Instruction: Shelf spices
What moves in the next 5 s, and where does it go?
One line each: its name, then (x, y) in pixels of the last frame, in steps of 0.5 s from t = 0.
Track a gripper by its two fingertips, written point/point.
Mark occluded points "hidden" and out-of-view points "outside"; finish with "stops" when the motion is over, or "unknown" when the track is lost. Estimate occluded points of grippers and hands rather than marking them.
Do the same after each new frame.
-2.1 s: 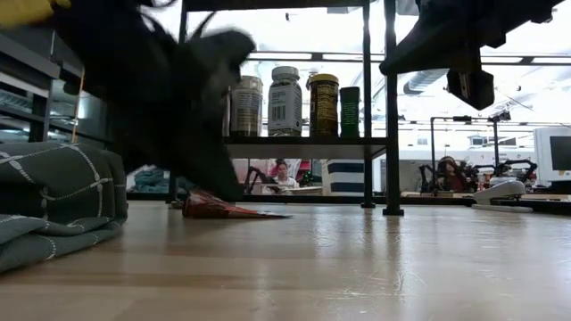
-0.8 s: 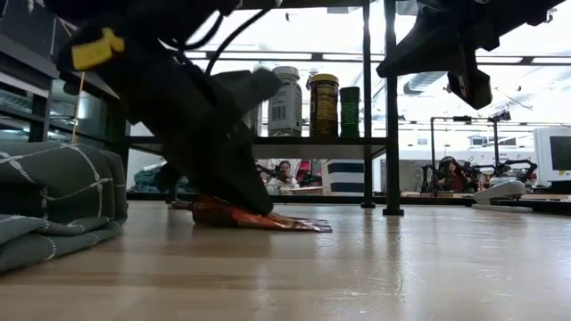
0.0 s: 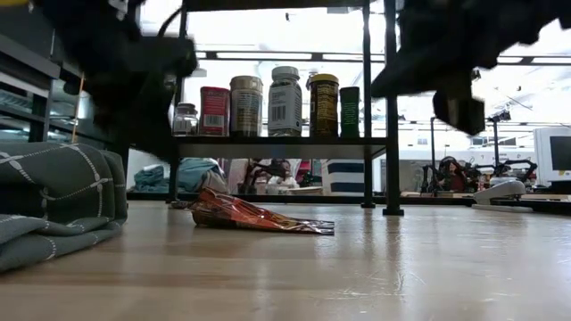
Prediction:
orange spice pouch: (252, 217) (252, 217) (271, 216) (297, 217) (315, 220) (333, 223) (369, 228) (406, 234) (421, 233) (425, 204) (379, 88)
robot's left gripper: (180, 164)/(180, 164) (185, 191)/(185, 191) (201, 233)/(201, 233) (231, 225)/(231, 225) (241, 235)/(241, 235) (296, 223)/(296, 223) (301, 190)/(301, 190) (251, 233)/(251, 233) (368, 256)/(368, 256) (349, 221)/(349, 221) (256, 5)/(256, 5)
robot's right gripper: (371, 91)/(371, 92) (340, 159)/(358, 185) (360, 180)/(379, 204) (356, 185)/(372, 205) (341, 186)/(358, 203) (354, 189)/(370, 209) (393, 189)/(406, 214) (426, 206)/(442, 230) (391, 210)/(411, 242) (390, 209)/(391, 211) (374, 77)/(374, 78)

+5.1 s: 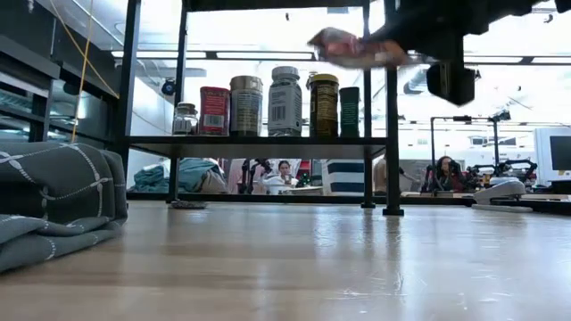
orange spice pouch: (361, 50) hidden hidden hidden hidden hidden (236, 16) (260, 14) (301, 11) (332, 9) (348, 8)
robot's left gripper: outside outside outside outside outside outside outside (248, 6)/(248, 6) outside outside (334, 0)/(334, 0)
robot's right gripper: (364, 51)/(364, 52) (345, 3)/(345, 3) outside outside outside outside outside outside outside outside outside

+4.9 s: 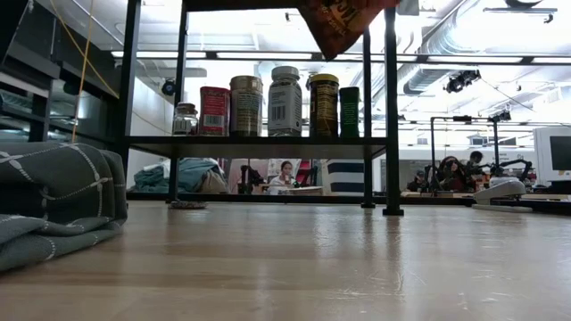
orange spice pouch: (344, 9) (361, 7) (360, 8) (350, 4) hidden hidden hidden hidden (193, 7) (165, 50) (163, 65)
robot's left gripper: (330, 3)/(330, 3) outside outside outside outside outside outside outside outside (158, 34)/(158, 34) (158, 46)/(158, 46)
robot's right gripper: outside outside (378, 5)/(377, 8) outside outside outside outside outside outside outside outside

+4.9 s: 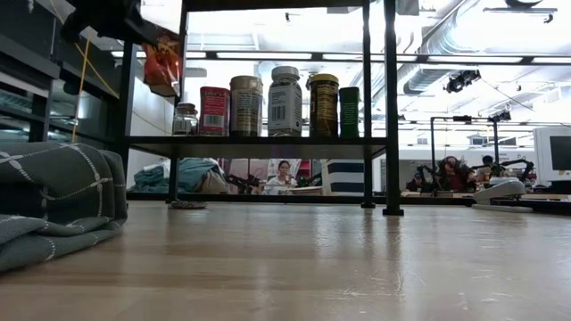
orange spice pouch: (162, 62) (168, 73) (175, 69) (169, 77) (171, 95) (174, 98) (171, 97) stops
small glass spice jar: (186, 119) (187, 120) (204, 120) stops
red spice tin: (214, 111) (215, 112) (232, 113) stops
beige-lidded spice jar: (246, 106) (247, 107) (262, 108) stops
robot's left gripper: (158, 43)/(158, 43) (162, 62)/(162, 62) (173, 63)/(173, 63) (167, 56)/(167, 56) (174, 82)/(174, 82) (172, 81)/(178, 81) (170, 78)/(184, 77) (165, 71)/(183, 69) (168, 53)/(186, 49) (182, 30)/(198, 22) outside
robot's right gripper: outside outside/(366, 11) (366, 8)/(378, 21) (368, 11)/(380, 23) (369, 12)/(380, 23) (370, 13)/(380, 23) (370, 13)/(380, 23) (370, 13)/(380, 22) (369, 14)/(379, 23) (369, 14)/(379, 23) (365, 8)/(377, 21)

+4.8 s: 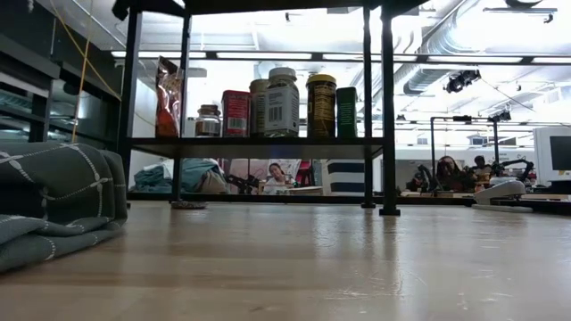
orange spice pouch: (169, 98) (169, 98) (169, 98) (169, 98) (169, 98) (186, 97) (194, 93) (185, 142) (172, 204) (170, 217) (170, 217)
black metal shelf rack: (260, 103) (260, 103) (260, 103) (260, 103) (260, 103) (276, 103) (284, 101) (287, 100) stops
small glass spice jar: (208, 121) (208, 121) (208, 121) (208, 121) (208, 121) (225, 121) (235, 118) (239, 115) (243, 113) stops
red spice tin: (236, 113) (236, 113) (236, 113) (236, 113) (236, 113) (253, 113) (263, 111) (268, 109) (271, 107) stops
beige-lidded spice jar: (265, 108) (265, 108) (265, 108) (265, 108) (265, 108) (281, 108) (291, 106) (295, 104) stops
white-lidded spice bottle: (282, 103) (282, 103) (282, 103) (282, 103) (282, 103) (302, 103) (317, 101) (324, 99) (330, 98) stops
yellow-lidded dark spice jar: (321, 106) (321, 106) (321, 106) (321, 106) (321, 106) (339, 107) (352, 106) (358, 105) (362, 105) stops
green spice container: (346, 112) (346, 112) (346, 112) (346, 112) (346, 112) (365, 114) (380, 114) (386, 113) (391, 113) stops
robot's left gripper: (192, 16)/(204, 2) outside (109, 32)/(109, 32) (114, 59)/(114, 59) (128, 50)/(128, 50) (157, 32)/(157, 32) (161, 25)/(161, 25) outside (94, 41)/(94, 41) (6, 46)/(6, 46) (101, 129)/(106, 108)
robot's right gripper: (368, 10)/(380, 22) (366, 2)/(380, 20) outside (442, 10)/(442, 10) (448, 12)/(448, 12) (447, 9)/(447, 9) outside outside outside outside outside

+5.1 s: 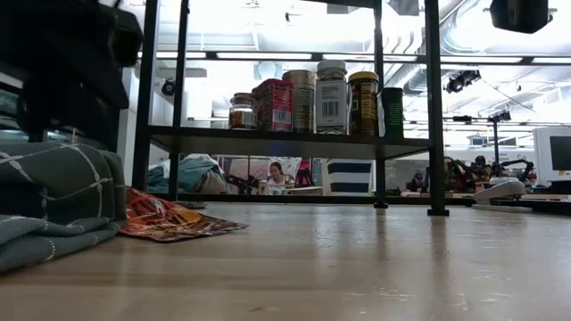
orange spice pouch: (170, 217) (170, 217) (170, 217) (194, 219) (196, 219) (196, 219) (196, 219) (219, 205) hidden hidden hidden
robot's left gripper: (113, 137)/(123, 108) (83, 175)/(103, 139) (113, 205)/(141, 176) (143, 186)/(145, 184) (153, 162)/(156, 157) (146, 182)/(168, 153) (144, 209)/(172, 177) (161, 231)/(171, 222) (193, 106)/(195, 103) outside outside
robot's right gripper: outside (456, 9)/(456, 9) (471, 16)/(471, 16) (471, 16)/(471, 16) outside outside outside (486, 0)/(486, 0) outside outside outside

